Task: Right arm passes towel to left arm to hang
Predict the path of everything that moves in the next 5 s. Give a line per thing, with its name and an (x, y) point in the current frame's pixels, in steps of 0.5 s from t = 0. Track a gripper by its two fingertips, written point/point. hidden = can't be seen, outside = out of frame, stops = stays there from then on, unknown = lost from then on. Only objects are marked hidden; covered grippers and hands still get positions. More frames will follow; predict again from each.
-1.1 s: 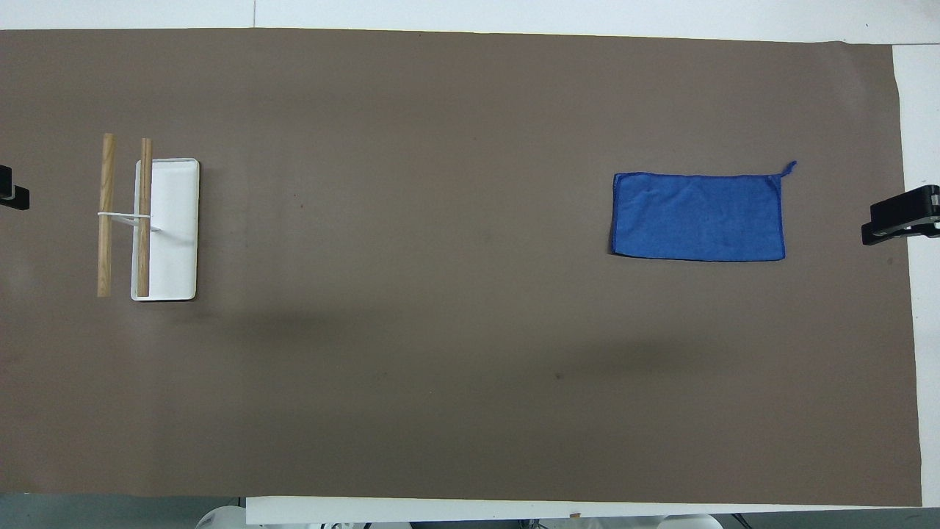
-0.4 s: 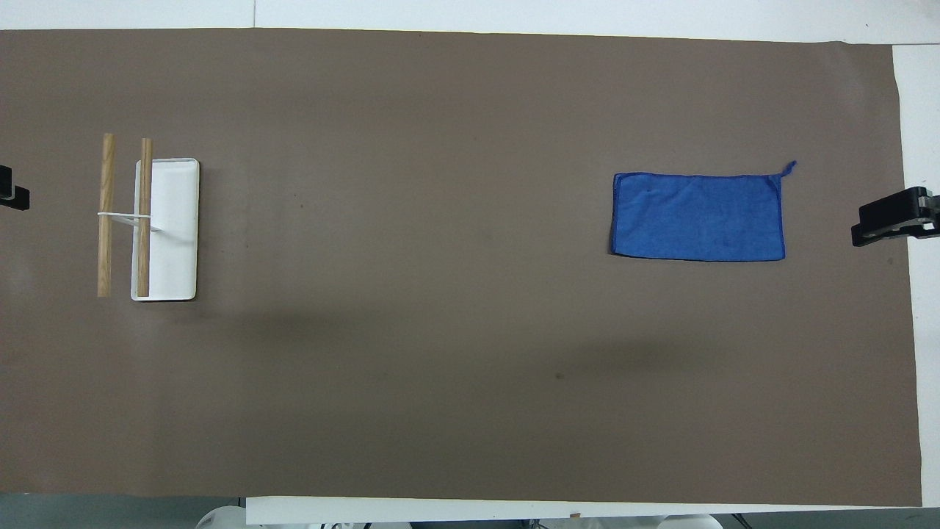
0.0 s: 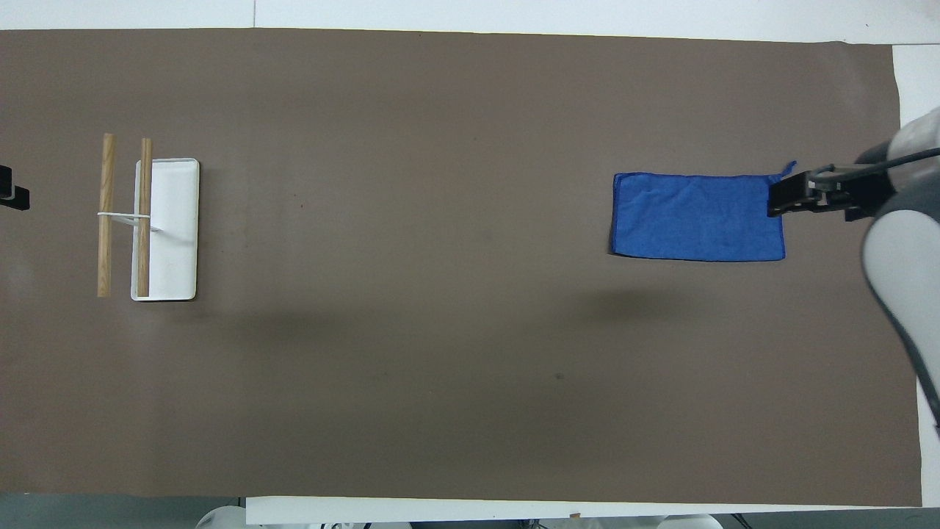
blue towel: (699, 216) (699, 216) (699, 216) (699, 216) (697, 219) (687, 219) (613, 222) (526, 233) (469, 249) (454, 246) (453, 245)
robot's left gripper: (18, 200)/outside (18, 200)/outside (18, 200)/outside (18, 200)/outside (36, 201)/outside (30, 202)/outside (151, 173)/(82, 206) (328, 153)/(298, 218) (421, 189)/(396, 252) (430, 215)/(410, 267) (409, 214)/(397, 247)
robot's right gripper: (843, 213)/(770, 209) (751, 222)/(696, 218) (728, 234)/(679, 234) (726, 235)/(688, 238) (713, 236)/(698, 237) (712, 230)/(708, 230) (655, 209)/(651, 208) (542, 224)/(539, 221) (495, 227)/(492, 222) (472, 229)/(470, 225) (472, 229)/(470, 225)

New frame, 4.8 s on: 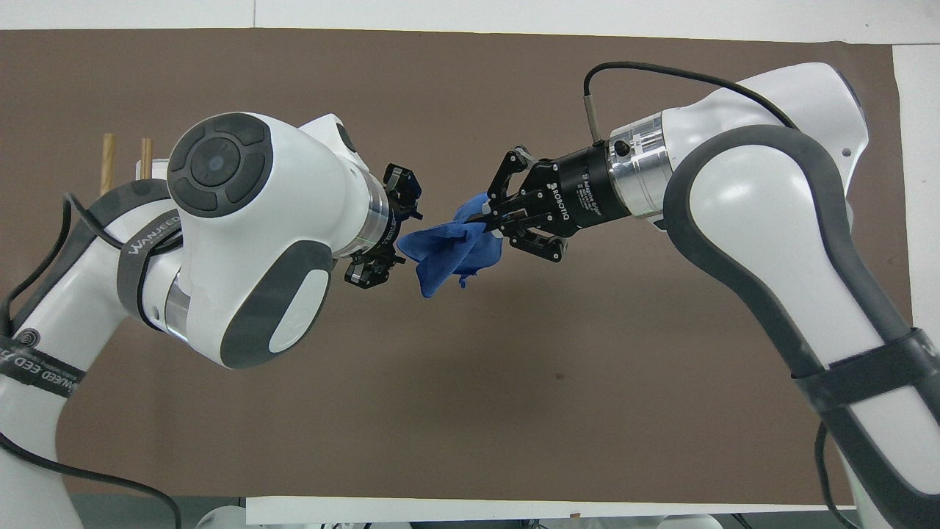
blue towel: (454, 245) (452, 245) (446, 246) (401, 254) (306, 213) (183, 178) (117, 170) (110, 174) (114, 183) (140, 182) (143, 182)
robot's left gripper: (414, 212)/(399, 253) (409, 226)/(402, 245) (383, 221)/(382, 222) (324, 190)/(323, 192) (223, 150)/(222, 152) (106, 135)/(104, 136) outside outside outside (19, 212)/outside (69, 198)/(12, 234)
robot's right gripper: (472, 229)/(470, 225) (471, 228)/(469, 224) (465, 232)/(463, 228) (480, 237)/(470, 219) (677, 223)/(619, 190) (903, 210)/(811, 203) outside/(876, 233) outside/(878, 242) stops

